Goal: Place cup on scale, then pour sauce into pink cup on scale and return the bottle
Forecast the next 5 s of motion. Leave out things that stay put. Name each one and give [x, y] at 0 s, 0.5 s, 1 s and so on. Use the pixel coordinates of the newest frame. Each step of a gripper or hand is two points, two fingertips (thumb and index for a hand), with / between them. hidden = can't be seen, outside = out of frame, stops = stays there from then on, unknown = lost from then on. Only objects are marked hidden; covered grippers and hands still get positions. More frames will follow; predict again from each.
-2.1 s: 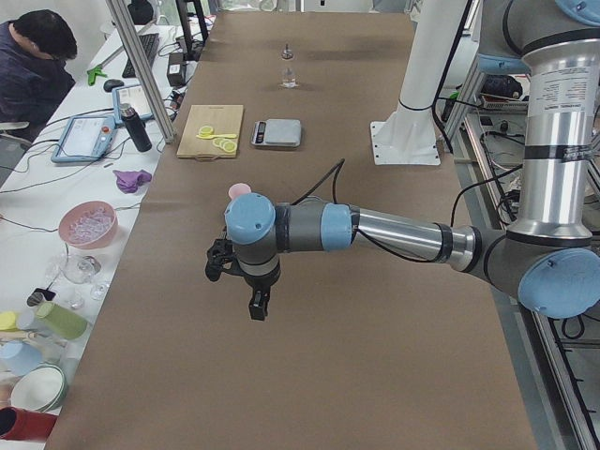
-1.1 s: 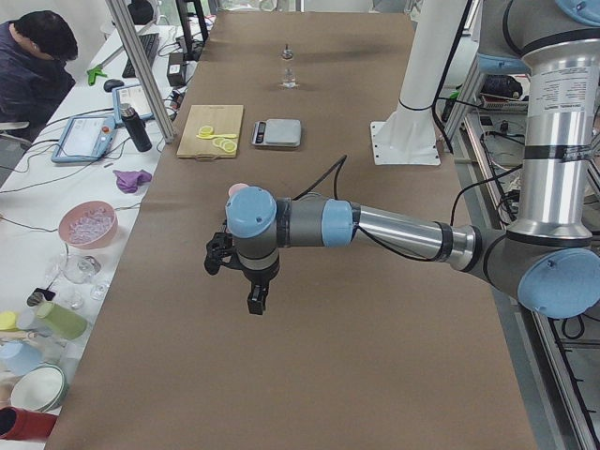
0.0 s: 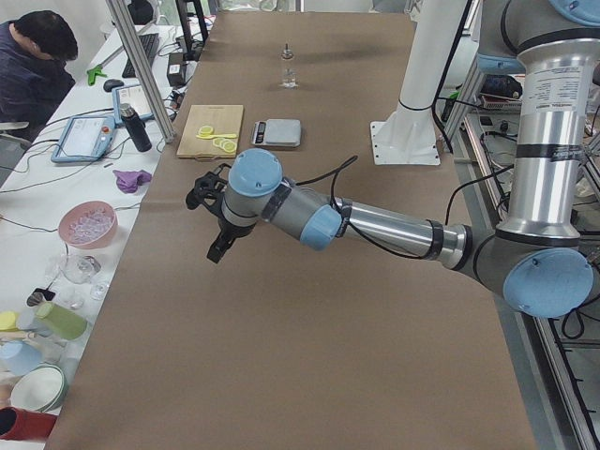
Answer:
pink cup: hidden hidden hidden [241, 198] [244, 185] [246, 172] [249, 158] [263, 138] [278, 117] stops
robot's left gripper: [217, 255]/[238, 228] [221, 224]/[234, 198] [228, 216]/[234, 193] [232, 212]/[236, 194] [237, 207]/[241, 195] [240, 198]/[240, 197] [246, 167]/[246, 167] [267, 136]/[267, 135] [279, 122]/[278, 122] stops

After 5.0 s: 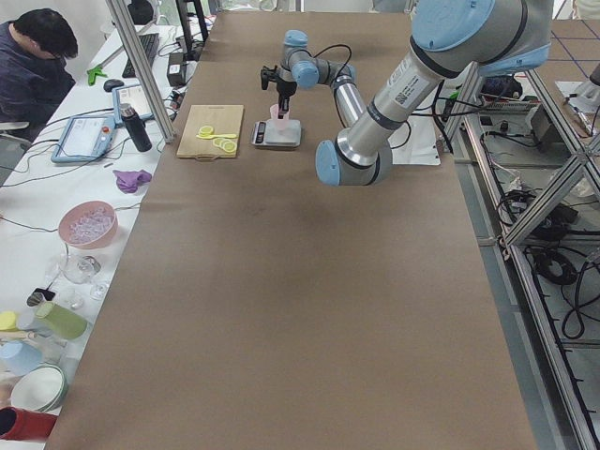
robot's left gripper: [280, 121]/[280, 120] [279, 122]/[279, 121] [279, 124]/[279, 117] [270, 127]/[274, 112] [256, 148]/[266, 133] [229, 209]/[246, 190] [217, 292]/[238, 265] [232, 320]/[251, 289] stops
robot's right gripper: [305, 0]/outside [305, 1]/outside [305, 1]/outside [305, 0]/outside [304, 1]/outside [305, 1]/outside [304, 2]/outside [299, 8]/[295, 0] [296, 28]/[287, 21] [299, 41]/[287, 35] [299, 51]/[286, 46]

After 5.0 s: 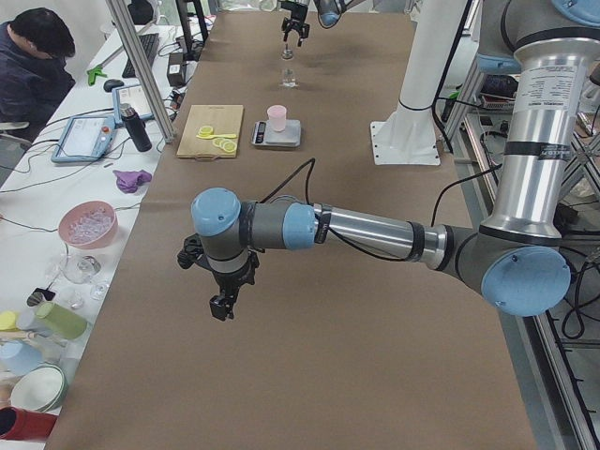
human hand on the right: outside outside outside outside [49, 106]/[53, 112] [38, 109]/[42, 115] [21, 115]/[23, 120] [12, 119]/[14, 123] outside outside outside
robot's right gripper: [299, 50]/[286, 45] [297, 59]/[283, 56] [298, 69]/[283, 65] [298, 74]/[283, 70] [300, 76]/[284, 73] [298, 77]/[283, 74] [298, 78]/[283, 75] [298, 78]/[283, 75] [297, 79]/[283, 76] [297, 79]/[283, 76] [288, 74]/[278, 72]

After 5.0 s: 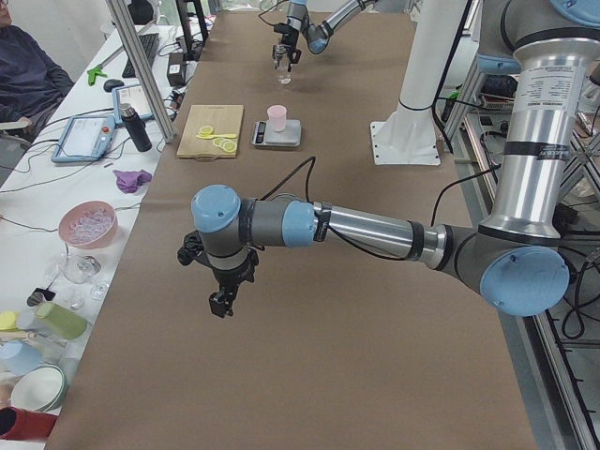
clear glass sauce bottle: [282, 65] [280, 60] [278, 56] [274, 54] [270, 56] [270, 59] [279, 60] [287, 62] [287, 67] [286, 74] [284, 80]
robot's right gripper: [289, 75]/[278, 73] [285, 66]/[274, 65] [286, 64]/[275, 64] [280, 63]/[270, 62] [275, 67]/[265, 64] [275, 69]/[265, 65] [287, 71]/[276, 65] [296, 73]/[285, 66] [300, 77]/[288, 70] [297, 83]/[285, 76] [294, 87]/[282, 79]

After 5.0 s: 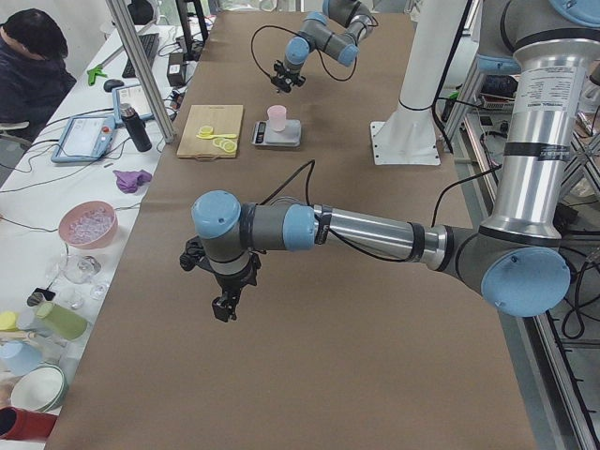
clear glass sauce bottle: [284, 80] [283, 82] [282, 84] [284, 85] [286, 85] [286, 85] [285, 85] [284, 83] [283, 78] [281, 69] [280, 58]
robot's right gripper: [294, 87]/[282, 79] [292, 88]/[281, 81] [294, 84]/[282, 77] [297, 81]/[285, 74] [298, 79]/[286, 72] [298, 79]/[286, 72] [298, 79]/[285, 72] [297, 79]/[285, 72] [294, 82]/[282, 74] [292, 77]/[281, 68] [290, 70]/[278, 61]

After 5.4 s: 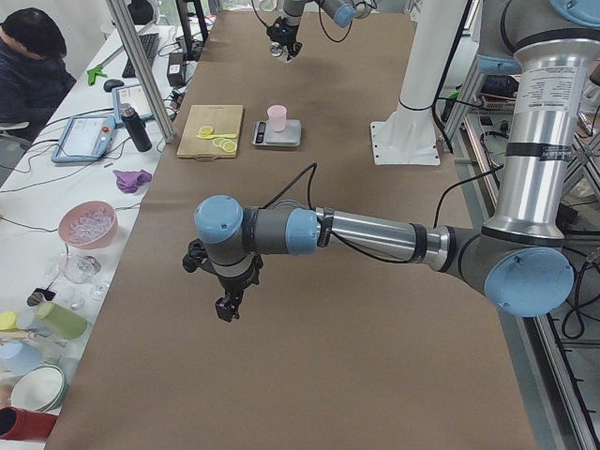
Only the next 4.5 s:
clear glass sauce bottle: [279, 50] [277, 42] [276, 35] [275, 36] [275, 45] [275, 54] [279, 63] [282, 71] stops
human hand on the left: outside outside outside outside outside [15, 103]/[20, 115] [18, 110]/[20, 119] [20, 116]/[21, 122] [24, 113]/[24, 121] [27, 111]/[27, 120]
human hand on the right: outside outside outside outside outside [44, 106]/[48, 112] [30, 108]/[34, 115] [20, 110]/[23, 118] [28, 107]/[33, 115] [36, 105]/[41, 112]
robot's right gripper: [289, 62]/[277, 54] [284, 51]/[273, 44] [282, 44]/[271, 38] [279, 46]/[267, 41] [276, 55]/[265, 51] [280, 65]/[270, 61] [284, 74]/[274, 71] [287, 82]/[277, 79] stops

